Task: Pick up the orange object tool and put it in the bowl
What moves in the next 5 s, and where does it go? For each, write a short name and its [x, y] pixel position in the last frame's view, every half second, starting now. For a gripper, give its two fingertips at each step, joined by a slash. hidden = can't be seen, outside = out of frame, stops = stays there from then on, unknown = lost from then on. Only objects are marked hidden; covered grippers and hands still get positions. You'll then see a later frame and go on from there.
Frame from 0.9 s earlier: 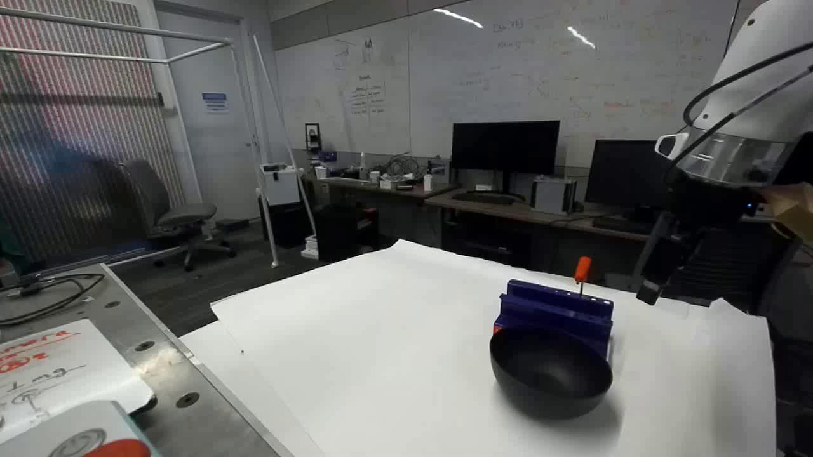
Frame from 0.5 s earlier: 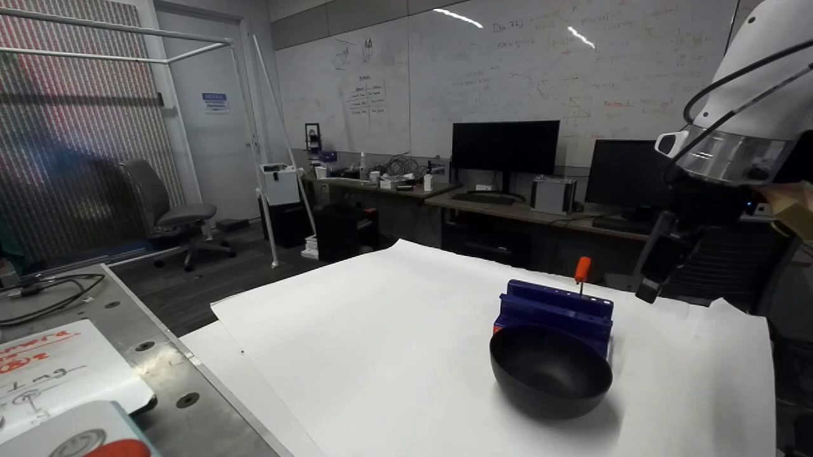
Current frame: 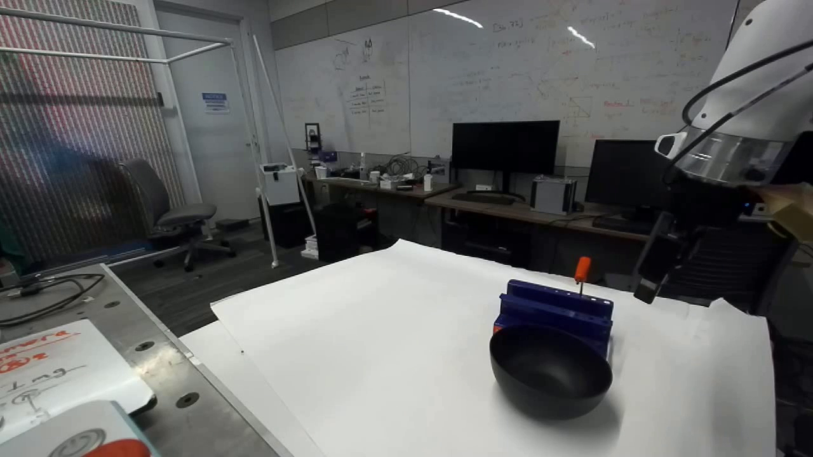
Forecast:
orange T-handle hex key: [582, 284] [582, 284] [582, 284] [582, 284] [581, 269] [579, 241] [581, 225] [597, 283] [597, 341] [580, 354] [577, 357]
gripper: [665, 279]/[643, 300] [632, 240]/[588, 246] [612, 246]/[562, 248] [604, 270]/[563, 271] [588, 279]/[576, 279] [583, 247]/[572, 246] [588, 210]/[576, 207] [611, 283]/[599, 279] [607, 333]/[596, 330] [603, 350]/[572, 346] [598, 304]/[560, 301]

